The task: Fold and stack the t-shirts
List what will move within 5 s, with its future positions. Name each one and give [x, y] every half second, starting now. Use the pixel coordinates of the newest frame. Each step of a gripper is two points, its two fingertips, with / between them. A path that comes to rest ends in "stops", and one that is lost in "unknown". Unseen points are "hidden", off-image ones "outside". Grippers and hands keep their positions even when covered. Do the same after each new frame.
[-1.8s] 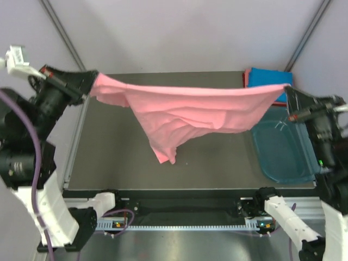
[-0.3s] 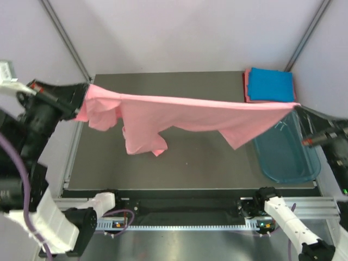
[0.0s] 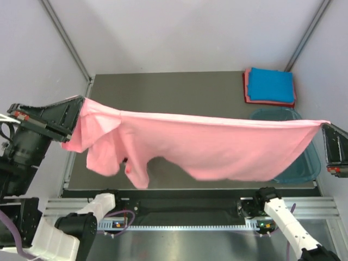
pink t-shirt: [185, 145] [181, 158] [176, 137] [171, 95] [173, 101] [174, 140] [175, 141] [175, 133] [175, 133] [174, 133] [170, 132]
robot's left gripper: [82, 92]/[82, 92] [121, 93]/[121, 93] [130, 89]/[130, 89] [102, 45]/[102, 45] [72, 62]/[72, 62] [109, 60]/[109, 60] [135, 92]/[135, 92] [130, 87]/[137, 86] [116, 105]/[124, 102] [118, 122]/[121, 121] [114, 109]/[114, 109]
robot's right gripper: [327, 118]/[327, 118] [245, 100]/[245, 100] [222, 83]/[222, 83] [241, 45]/[241, 45] [297, 79]/[297, 79] [257, 73]/[257, 73] [224, 85]/[224, 85] [218, 73]/[222, 75] [224, 83]/[230, 85] [222, 101]/[228, 103] [222, 100]/[228, 102]

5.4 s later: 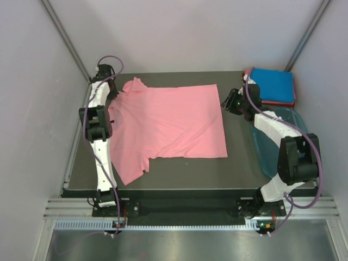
robot's left gripper: [112, 99]/[113, 99] [111, 88]/[117, 85] [121, 92]/[127, 89] [125, 85]/[125, 85] [128, 81]/[128, 81] [128, 81]/[128, 81] [125, 74]/[125, 74] [120, 79]/[120, 79] [120, 86]/[124, 84] [117, 88]/[122, 85] [120, 89]/[125, 86]
robot's right gripper: [222, 105]/[227, 107] [221, 106]/[227, 108] [217, 99]/[223, 101] [212, 79]/[219, 81] [214, 82]/[219, 85] [217, 84]/[217, 84] [218, 83]/[218, 83] stops

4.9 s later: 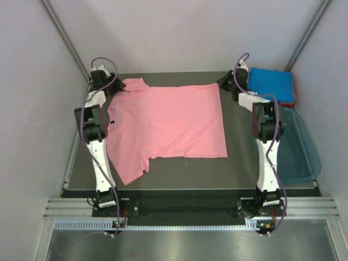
pink t-shirt: [164, 125] [164, 125] [164, 124] [163, 128] [163, 132] stops
robot's left gripper: [120, 89]/[125, 85] [122, 83]/[122, 83] [116, 77]/[116, 77] [116, 89]/[116, 89] [113, 107]/[113, 107] [112, 120]/[112, 120] [114, 133]/[114, 133] [111, 125]/[115, 121] [117, 118]/[122, 115] [125, 114]/[130, 110] [128, 114]/[133, 111]
robot's right gripper: [217, 82]/[217, 82] [218, 79]/[218, 79] [221, 80]/[221, 80] [222, 89]/[222, 89] [223, 106]/[223, 106] [225, 108]/[225, 108] [225, 115]/[225, 115] [222, 111]/[224, 112] [195, 111]/[198, 112] [176, 111]/[179, 111] [182, 112]/[185, 112]

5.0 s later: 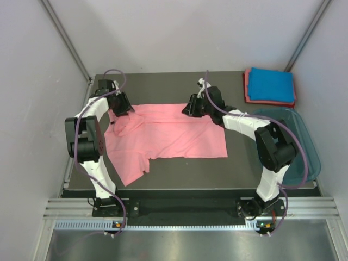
robot's left gripper: [128, 114]/[134, 111] [129, 116]/[135, 113] [128, 117]/[134, 114] [129, 116]/[134, 113] [137, 116]/[137, 116] [145, 125]/[145, 125] [123, 126]/[128, 123] [118, 133]/[123, 128] [120, 135]/[123, 133] [118, 128]/[118, 128] [117, 132]/[117, 132]
robot's right gripper: [183, 112]/[186, 112] [185, 111]/[189, 112] [187, 110]/[190, 111] [189, 110]/[192, 110] [191, 110]/[194, 110] [193, 114]/[196, 114] [192, 115]/[195, 116] [154, 118]/[161, 119] [139, 126]/[147, 127] [141, 124]/[141, 124] [139, 126]/[144, 126]

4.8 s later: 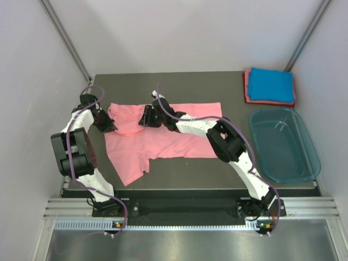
robot's left gripper: [117, 129]/[117, 129] [117, 132]/[117, 132] [113, 126]/[113, 126] [117, 140]/[117, 140] [115, 142]/[119, 138] [107, 117]/[111, 112] [109, 115]/[113, 112] [113, 112]/[113, 112] [111, 110]/[111, 110] [111, 107]/[111, 107] [107, 109]/[111, 106]
robot's right gripper: [139, 124]/[144, 125] [139, 126]/[142, 126] [140, 125]/[140, 125] [146, 131]/[146, 131] [150, 135]/[154, 135] [197, 112]/[202, 113] [218, 118]/[223, 119] [221, 119]/[225, 120] [222, 119]/[222, 119] [226, 120]/[226, 120] [225, 119]/[228, 120]

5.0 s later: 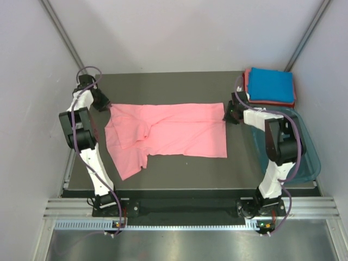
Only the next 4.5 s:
robot's left gripper: [107, 109]/[111, 106] [115, 107]/[119, 104] [115, 108]/[118, 105] [113, 108]/[116, 105] [105, 113]/[109, 108] [97, 139]/[100, 133] [104, 156]/[107, 149] [118, 166]/[120, 162] [121, 179]/[123, 175] [120, 180]/[123, 176]
robot's right gripper: [225, 119]/[228, 120] [220, 105]/[223, 106] [222, 104]/[224, 105] [225, 103]/[228, 105] [223, 107]/[229, 108] [163, 147]/[171, 138] [154, 157]/[162, 147] [179, 132]/[188, 127] [189, 127]/[198, 125] [194, 127]/[202, 125]

